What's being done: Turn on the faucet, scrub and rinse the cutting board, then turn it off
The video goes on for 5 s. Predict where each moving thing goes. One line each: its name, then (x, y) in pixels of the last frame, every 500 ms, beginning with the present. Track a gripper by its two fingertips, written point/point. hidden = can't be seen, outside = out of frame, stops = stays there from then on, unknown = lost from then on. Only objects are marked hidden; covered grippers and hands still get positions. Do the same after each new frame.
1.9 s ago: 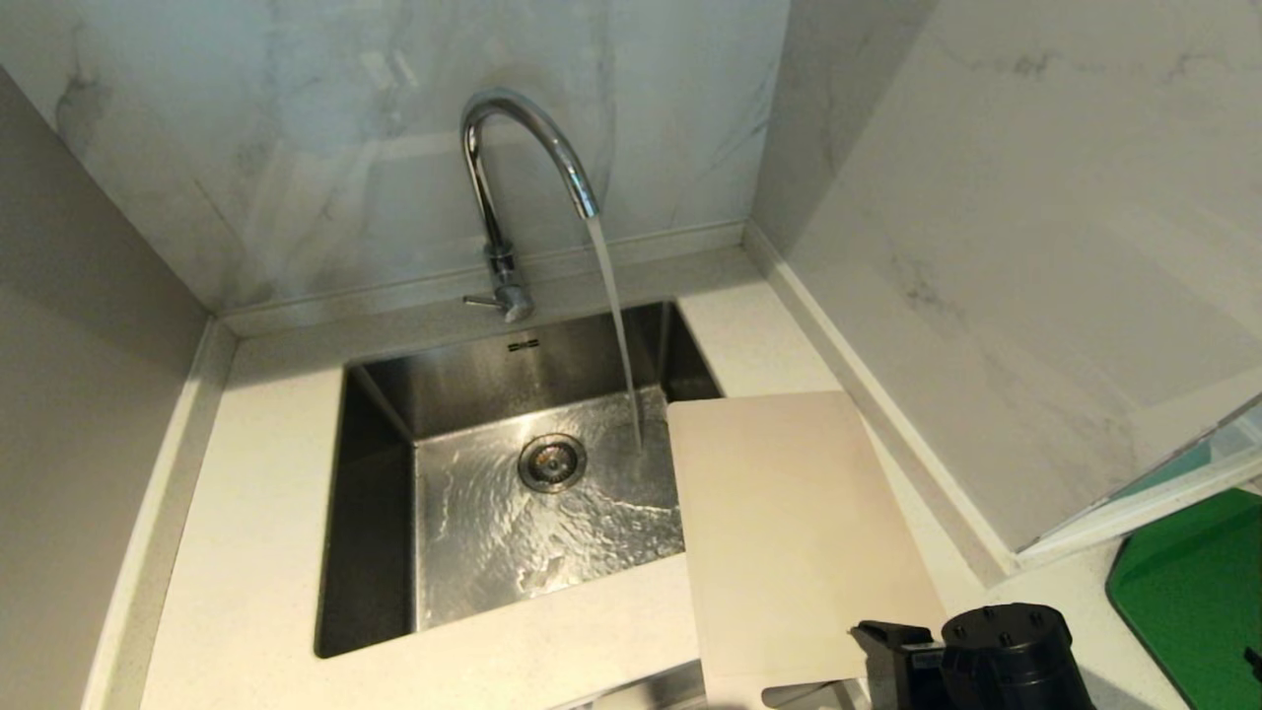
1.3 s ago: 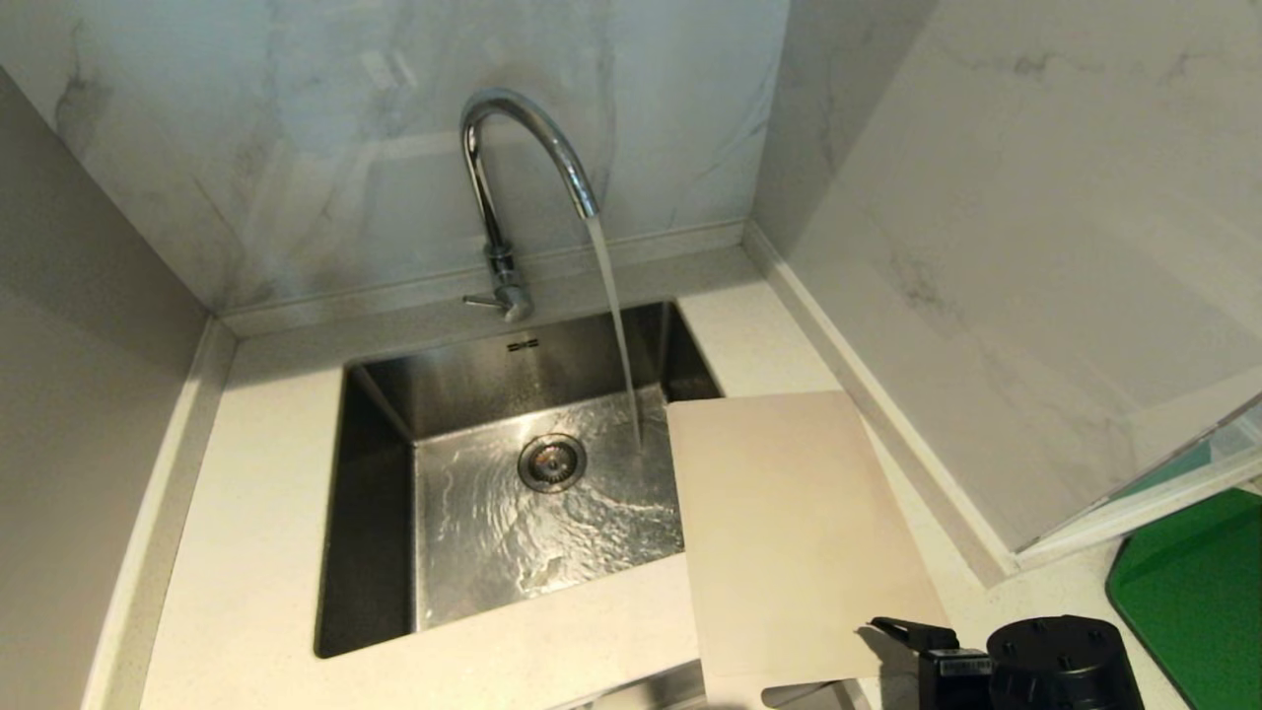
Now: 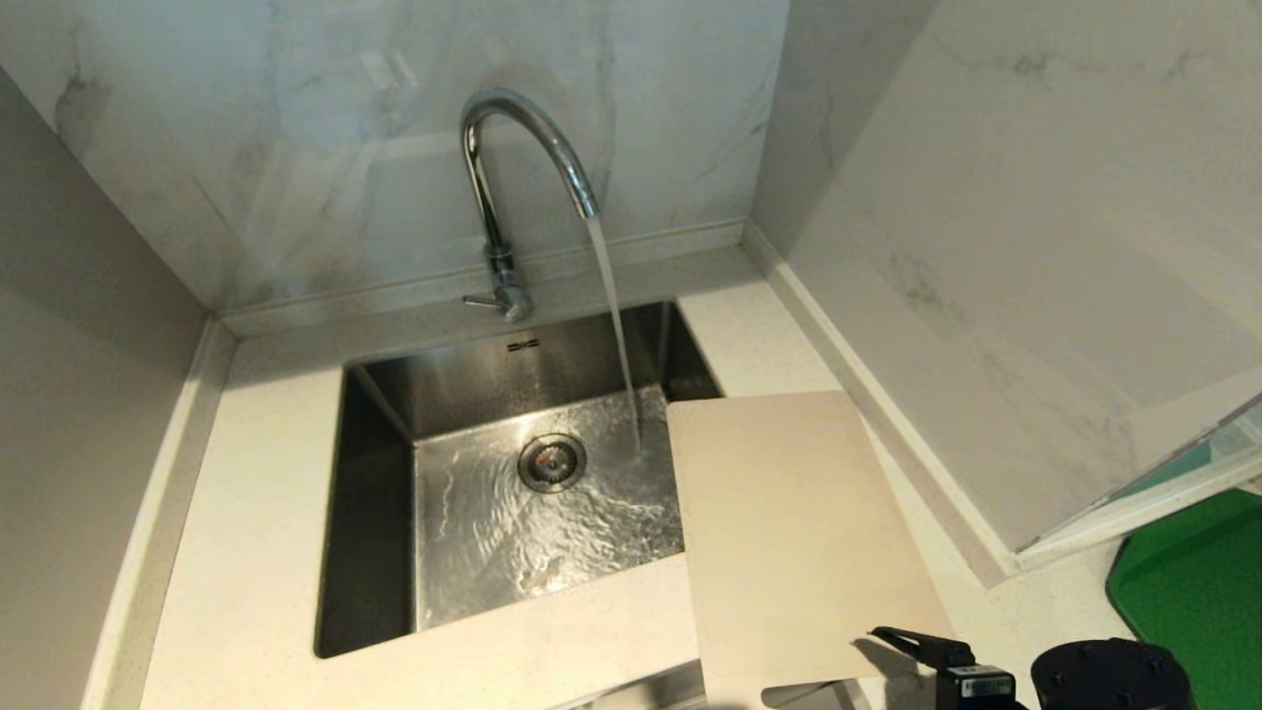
robot's right gripper: outside/(883, 642) outside/(875, 638) outside/(870, 640) outside/(883, 694) outside/(913, 702) outside/(909, 682) outside/(853, 667) outside/(851, 695) outside/(842, 696) outside/(838, 697) outside/(827, 708)

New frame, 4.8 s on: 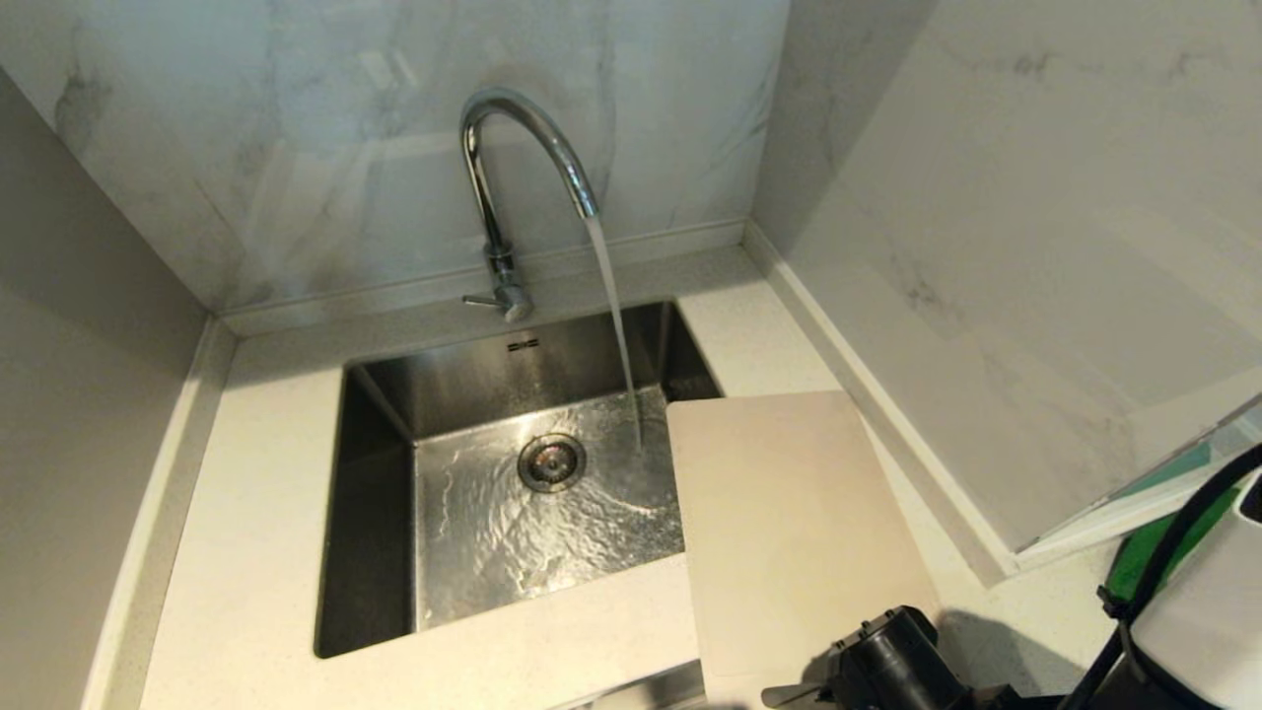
beige cutting board: (801, 554) (801, 556) (805, 564) (805, 566) (805, 566) (805, 566) (805, 566) (805, 566) (805, 568) (805, 574) (806, 581)
robot's right gripper: outside/(831, 702) outside outside outside outside outside outside outside outside outside outside

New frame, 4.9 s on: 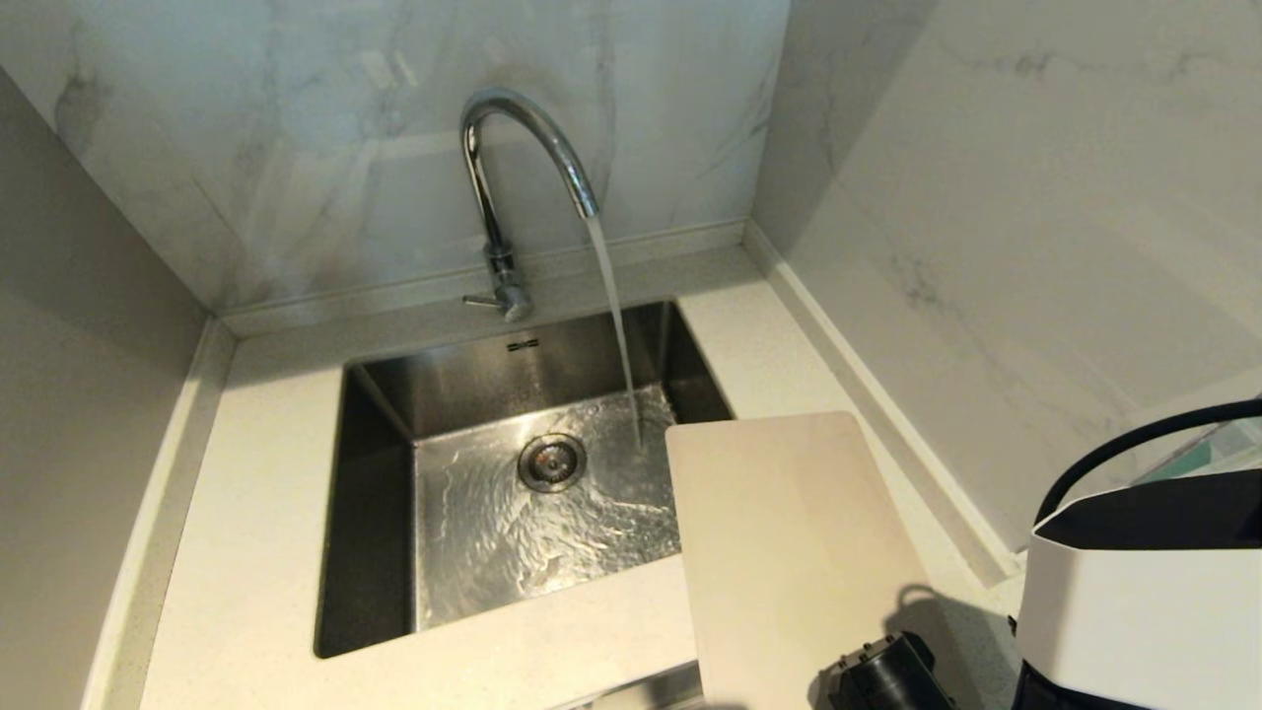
beige cutting board: (807, 582) (803, 578) (829, 585) (855, 587) (875, 580) (887, 570) (890, 557) (891, 543) (860, 529) (839, 533) (772, 538)
robot's right gripper: outside outside outside outside (951, 706)/(946, 688) (971, 671)/(967, 657) (985, 654)/(982, 641) (958, 605)/(956, 592) (933, 584)/(931, 571) (923, 586)/(921, 573) (882, 589)/(879, 576)

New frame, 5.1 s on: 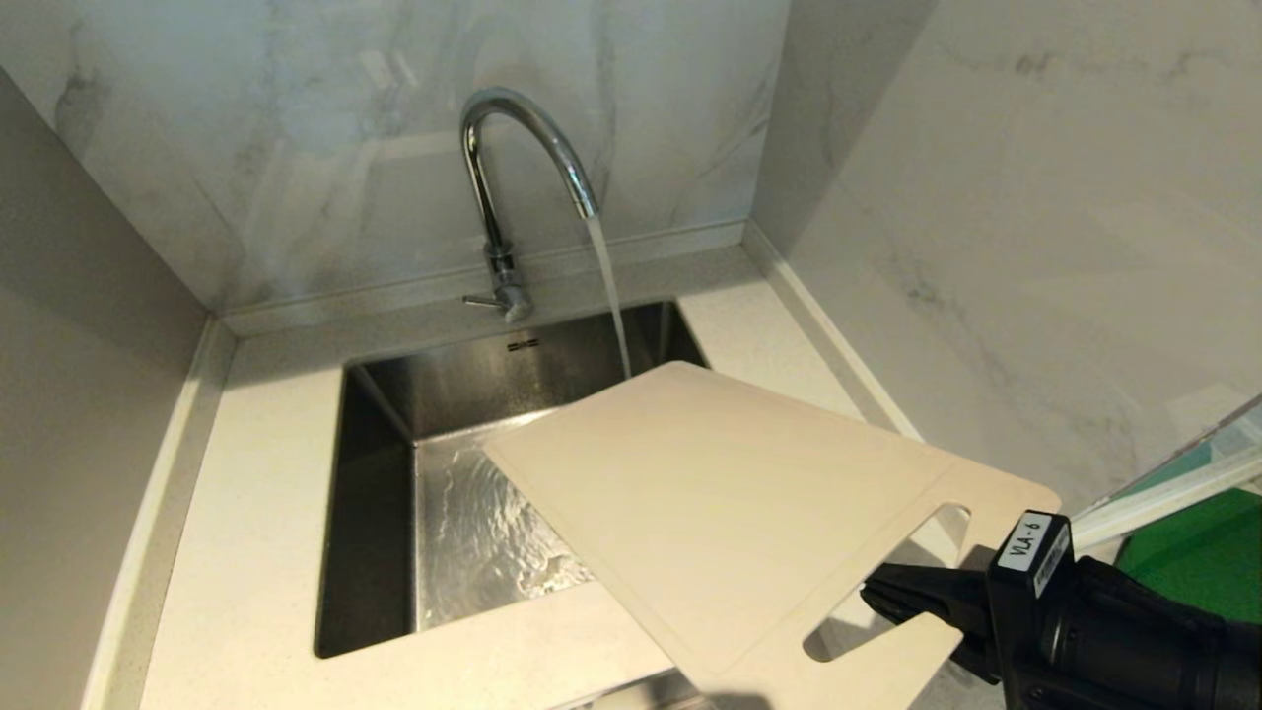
beige cutting board: (763, 538) (685, 556) (643, 584) (671, 523) (679, 474) (666, 458) (646, 453) (626, 448) (603, 432) stops
robot's right gripper: (870, 586)/(866, 573) (813, 589)/(809, 577) (780, 585)/(772, 577) (779, 511)/(771, 506) (773, 471)/(765, 466) (764, 430)/(757, 426) (736, 428)/(729, 423) (720, 437)/(713, 434) (698, 423)/(692, 420) stops

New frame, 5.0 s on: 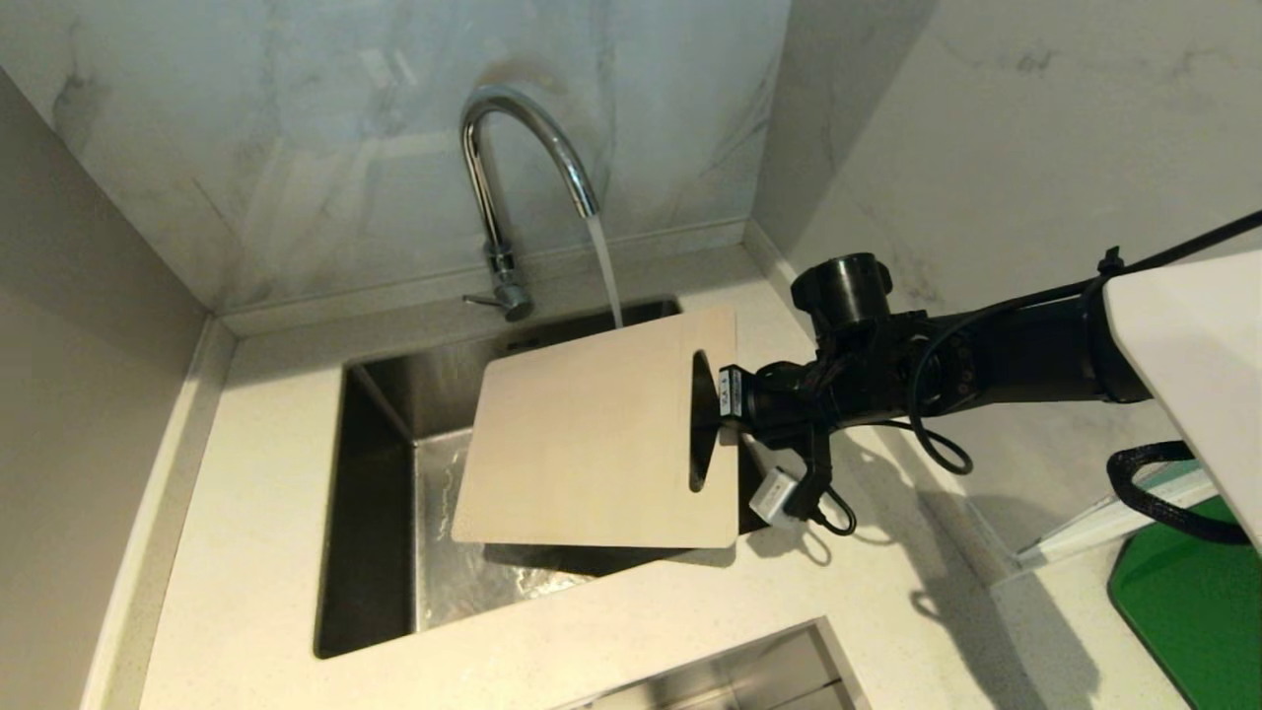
beige cutting board: (607, 434) (607, 419) (612, 418) (616, 416) (619, 415) (621, 420) (629, 440) (635, 461) (634, 479) stops
robot's right gripper: (697, 426)/(691, 423) (694, 408)/(689, 406) (695, 407)/(689, 405) (700, 403)/(695, 401) (699, 402)/(694, 400) (702, 404)/(697, 401) (719, 422)/(713, 419) (730, 440)/(724, 437) (738, 453)/(732, 450) stops

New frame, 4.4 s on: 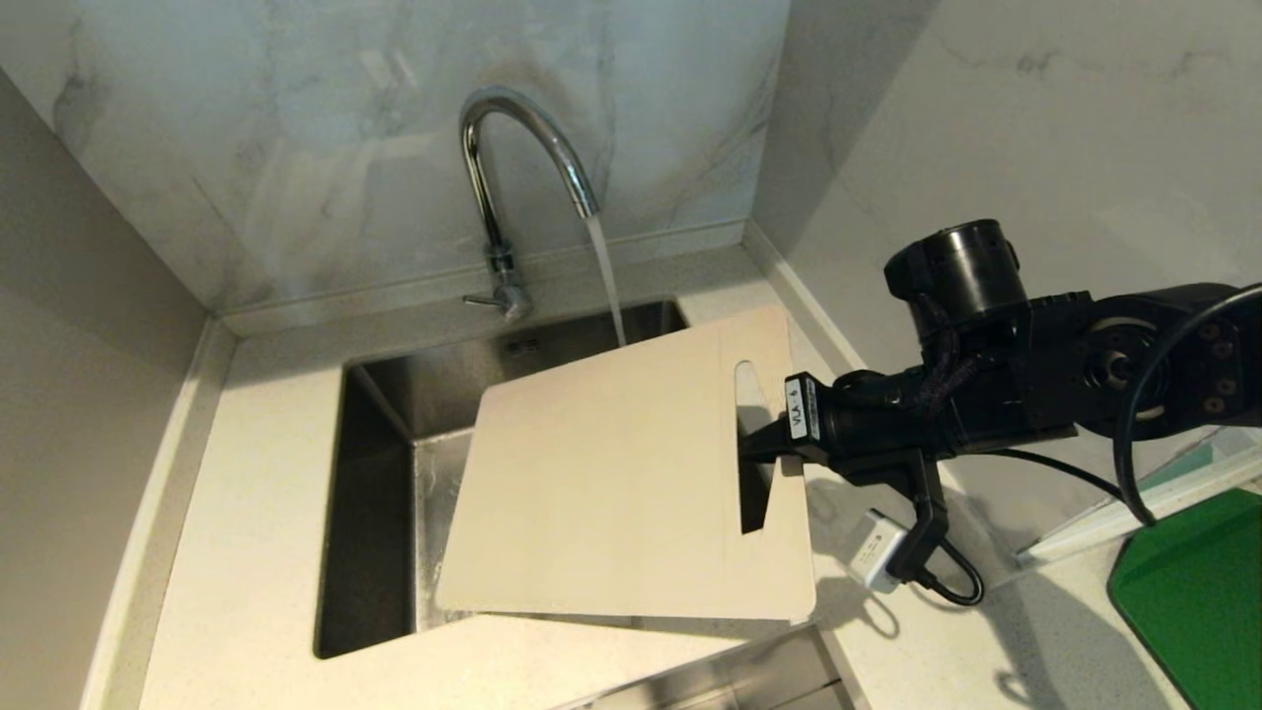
beige cutting board: (639, 477) (638, 481) (637, 485) (637, 486) (637, 484) (630, 483) (608, 490) (594, 502) (597, 513) (612, 519) (619, 519)
yellow and green sponge: hidden hidden hidden hidden hidden (112, 359) (316, 390) (471, 334) (576, 371) (572, 405) (526, 436)
robot's left gripper: outside outside outside outside outside (135, 364)/(137, 364) (328, 393)/(330, 392) (477, 333)/(478, 331) (590, 371)/(592, 370) (585, 410)/(587, 409) (522, 435)/(524, 434)
robot's right gripper: (742, 455)/(736, 452) (741, 460)/(735, 457) (741, 463)/(735, 459) (742, 463)/(736, 460) (744, 460)/(738, 456) (744, 456)/(738, 452) (721, 465)/(714, 462) (707, 473)/(700, 470) (712, 482)/(705, 479) stops

